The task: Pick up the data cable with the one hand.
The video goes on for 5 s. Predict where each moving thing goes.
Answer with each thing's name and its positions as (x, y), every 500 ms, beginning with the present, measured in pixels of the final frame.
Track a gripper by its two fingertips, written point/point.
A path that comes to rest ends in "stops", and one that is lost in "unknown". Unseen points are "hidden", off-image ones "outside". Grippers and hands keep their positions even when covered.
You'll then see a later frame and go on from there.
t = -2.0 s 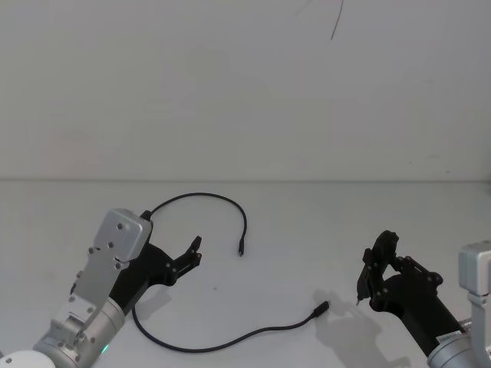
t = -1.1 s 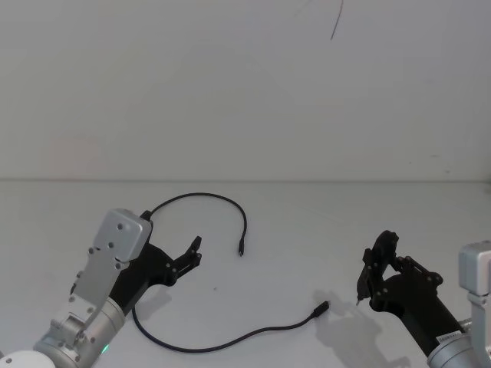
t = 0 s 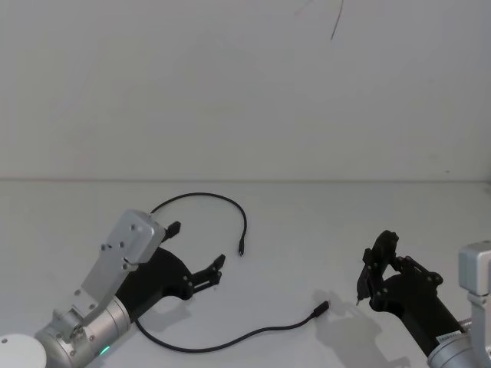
black electric screwdriver: (376, 264) (376, 264) (376, 264) (376, 264) (376, 264) (376, 264) (376, 264) (376, 264) (376, 264) (377, 258) (379, 252)
robot's left gripper: (182, 224)/(224, 258) (208, 243)/(242, 283) (224, 272)/(247, 315) (229, 279)/(247, 322) (231, 284)/(248, 328) (233, 289)/(251, 333) (235, 296)/(253, 340) (236, 302)/(255, 345) (241, 309)/(253, 340) (244, 319)/(248, 329) (245, 322)/(247, 326)

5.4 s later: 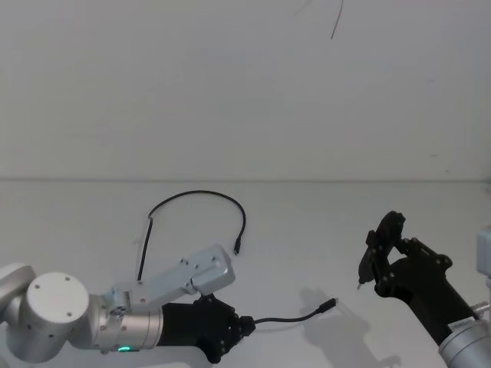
black electric screwdriver: (381, 246) (395, 239) (401, 235) (394, 235) (389, 236) (385, 239) (382, 242) (380, 244) stops
robot's right gripper: (373, 237)/(388, 233) (384, 225)/(399, 221) (400, 223)/(416, 218) (392, 222)/(408, 218) (378, 223)/(393, 219) (374, 225)/(389, 222) (374, 230)/(388, 226) (373, 234)/(388, 231) stops

